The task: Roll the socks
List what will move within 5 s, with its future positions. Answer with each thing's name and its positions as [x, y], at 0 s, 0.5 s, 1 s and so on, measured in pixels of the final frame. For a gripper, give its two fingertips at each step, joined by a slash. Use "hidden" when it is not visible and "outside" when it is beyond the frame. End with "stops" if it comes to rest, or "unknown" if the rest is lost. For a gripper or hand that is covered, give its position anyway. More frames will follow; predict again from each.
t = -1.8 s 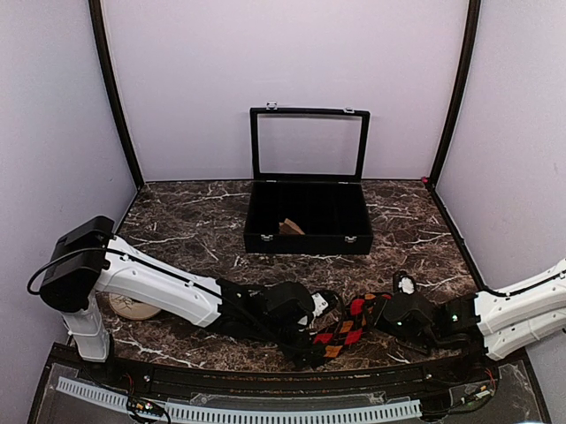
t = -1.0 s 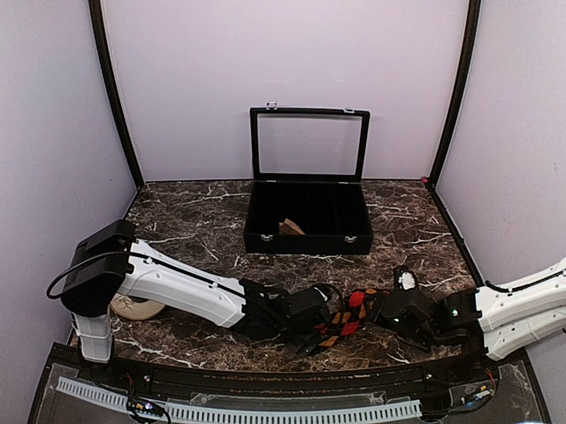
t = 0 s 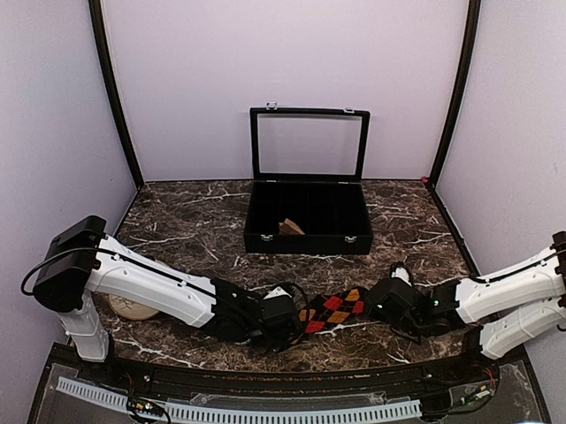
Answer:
black red orange argyle sock: [328, 313] [327, 312] [325, 310] [324, 309] [322, 308] [319, 307] [318, 306] [315, 306] [312, 306] [307, 309] [299, 317]
left gripper: [274, 352]/[285, 348] [274, 352]/[285, 348] [274, 352]/[284, 348] [271, 352]/[282, 349] [267, 354]/[278, 349] [263, 355]/[275, 350] [262, 354]/[273, 350] [259, 354]/[271, 350] [255, 355]/[266, 351] [254, 352]/[265, 346] [255, 344]/[265, 334]
right gripper: [363, 308]/[369, 292] [358, 306]/[364, 290] [354, 302]/[360, 287] [352, 299]/[358, 286] [350, 297]/[355, 285] [346, 297]/[352, 284] [347, 298]/[353, 285] [346, 297]/[352, 285] [342, 298]/[348, 286] [337, 302]/[341, 288] [330, 309]/[332, 293]

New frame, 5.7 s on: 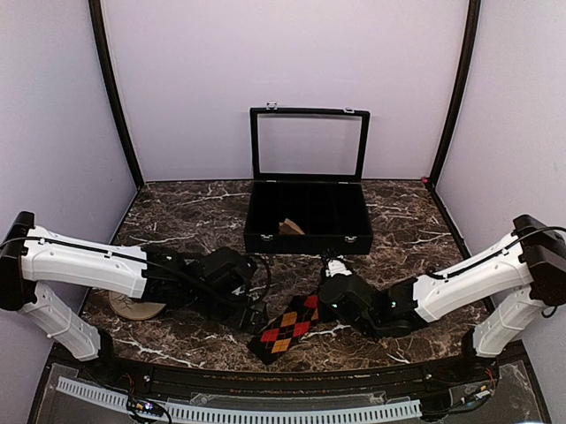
left gripper: [256, 334]/[265, 317] [244, 321]/[250, 304] [237, 318]/[243, 302] [240, 321]/[246, 304] [255, 325]/[261, 309] [254, 323]/[260, 307] [252, 321]/[258, 306] [251, 321]/[257, 305] [260, 319]/[266, 303] [277, 314]/[285, 300] [282, 313]/[303, 305]
right gripper: [320, 319]/[319, 300] [282, 339]/[288, 322] [263, 353]/[272, 337] [269, 343]/[276, 326] [279, 334]/[287, 317] [279, 342]/[287, 326] [279, 350]/[286, 334] [276, 358]/[283, 342] [288, 354]/[293, 338] [317, 336]/[319, 317] [349, 314]/[344, 290]

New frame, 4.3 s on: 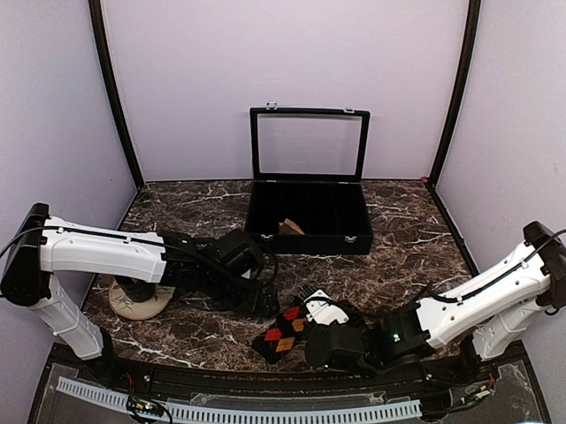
left gripper: [272, 316]/[279, 300] [287, 309]/[298, 299] [272, 322]/[314, 317] [266, 327]/[307, 320] [261, 330]/[301, 322] [257, 329]/[296, 322] [257, 329]/[296, 320] [259, 328]/[298, 319] [256, 328]/[295, 319] [248, 339]/[285, 333] [243, 344]/[280, 338]
right gripper: [305, 347]/[308, 329] [342, 313]/[341, 292] [362, 318]/[350, 288] [364, 320]/[348, 290] [364, 322]/[345, 292] [364, 322]/[344, 292] [362, 320]/[343, 290] [361, 318]/[341, 288] [358, 316]/[338, 286] [351, 318]/[332, 290] [341, 320]/[324, 294]

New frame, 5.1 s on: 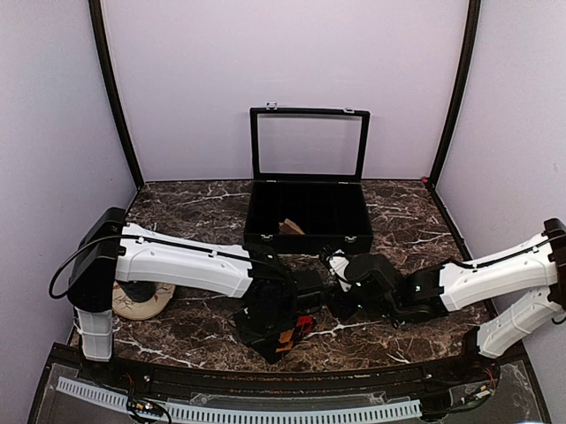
black red orange argyle sock: [288, 329] [288, 329] [288, 329] [288, 329] [288, 329] [288, 329] [288, 327] [289, 319] [291, 309] [293, 301] [294, 292]
left gripper: [242, 344]/[279, 338] [241, 352]/[276, 346] [241, 354]/[276, 349] [241, 355]/[276, 350] [241, 356]/[274, 351] [238, 357]/[270, 351] [237, 352]/[269, 347] [238, 335]/[270, 333] [235, 317]/[270, 316] [232, 301]/[269, 299] [229, 287]/[269, 284]
right gripper: [340, 320]/[323, 295] [329, 323]/[314, 300] [321, 329]/[309, 306] [313, 328]/[305, 308] [311, 326]/[304, 308] [311, 324]/[306, 305] [324, 327]/[313, 307] [334, 327]/[319, 307] [336, 319]/[321, 299] [336, 308]/[322, 288] [335, 298]/[322, 278]

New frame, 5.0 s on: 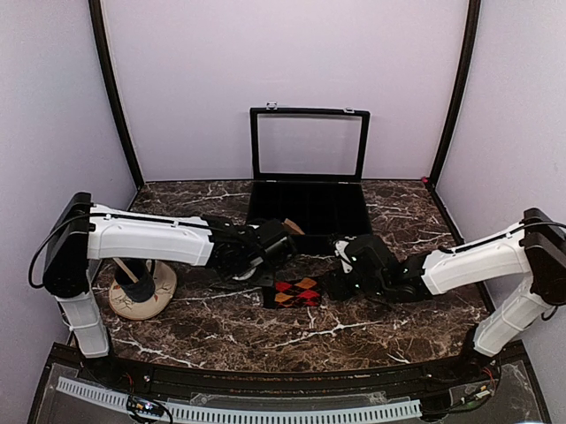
black red orange argyle sock: [294, 292] [294, 292] [294, 292] [294, 292] [295, 293] [297, 299] [300, 306] stops
left gripper: [228, 286]/[268, 284] [244, 293]/[285, 291] [260, 302]/[296, 298] [259, 304]/[295, 301] [258, 306]/[294, 303] [264, 304]/[291, 304] [273, 302]/[291, 304] [277, 301]/[292, 303] [279, 300]/[293, 302] [273, 311]/[283, 304] [265, 323]/[271, 305]
right gripper: [335, 299]/[322, 278] [331, 293]/[319, 275] [328, 293]/[317, 275] [326, 294]/[316, 277] [324, 295]/[315, 280] [327, 307]/[320, 294] [328, 323]/[322, 310] [323, 338]/[318, 324] [327, 338]/[322, 325] [326, 341]/[318, 327] [323, 346]/[312, 330]

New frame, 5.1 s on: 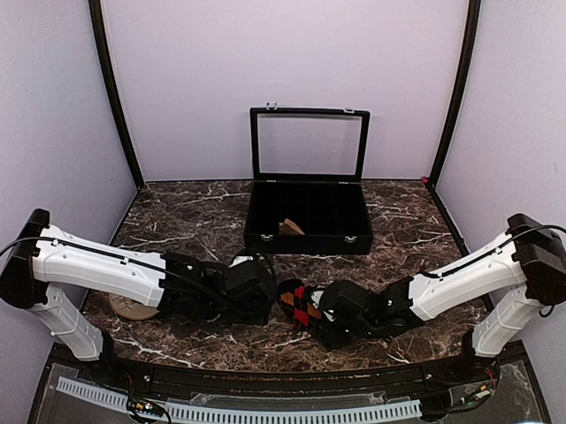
left gripper: [264, 324]/[270, 306] [245, 329]/[250, 310] [246, 329]/[251, 310] [278, 333]/[289, 317] [304, 332]/[316, 318] [296, 333]/[308, 318] [278, 334]/[290, 318] [287, 337]/[298, 321] [299, 342]/[306, 326] [303, 344]/[307, 330] [303, 346]/[309, 332]
right gripper: [323, 346]/[311, 330] [308, 351]/[294, 335] [313, 331]/[298, 310] [348, 330]/[332, 312] [347, 333]/[333, 315] [340, 335]/[325, 318] [335, 337]/[319, 318] [337, 329]/[322, 309] [344, 321]/[329, 299] [351, 318]/[337, 296] [355, 318]/[341, 296]

